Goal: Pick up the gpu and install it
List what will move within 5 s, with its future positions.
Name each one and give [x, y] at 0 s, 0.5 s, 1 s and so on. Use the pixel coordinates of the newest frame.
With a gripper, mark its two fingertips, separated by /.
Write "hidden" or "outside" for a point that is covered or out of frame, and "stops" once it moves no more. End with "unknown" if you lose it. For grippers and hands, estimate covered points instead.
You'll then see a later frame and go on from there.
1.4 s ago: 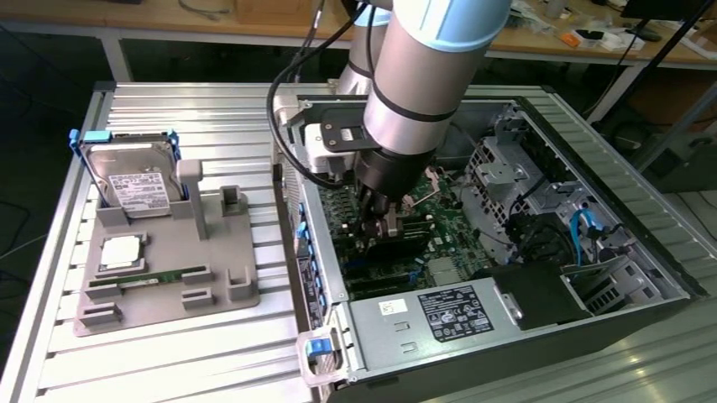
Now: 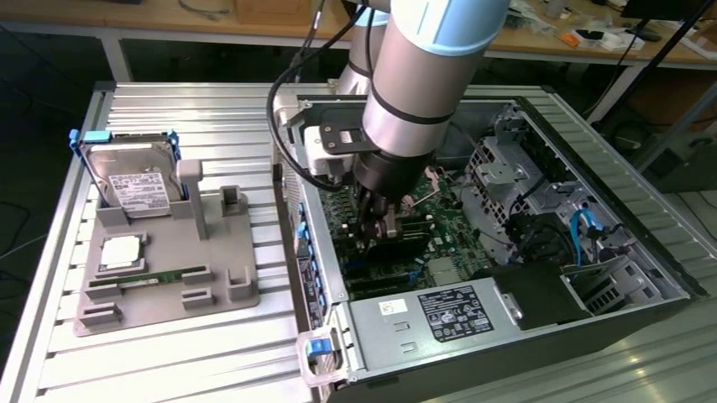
gripper: [362, 231]/[363, 231] [362, 230]/[362, 230] [357, 230]/[357, 231] [355, 235]/[355, 236] [353, 238]/[353, 238] [354, 235]/[354, 235] [354, 232]/[354, 232] [350, 232]/[350, 233] [348, 232]/[348, 232] [346, 231]/[346, 231] [341, 229]/[341, 229]

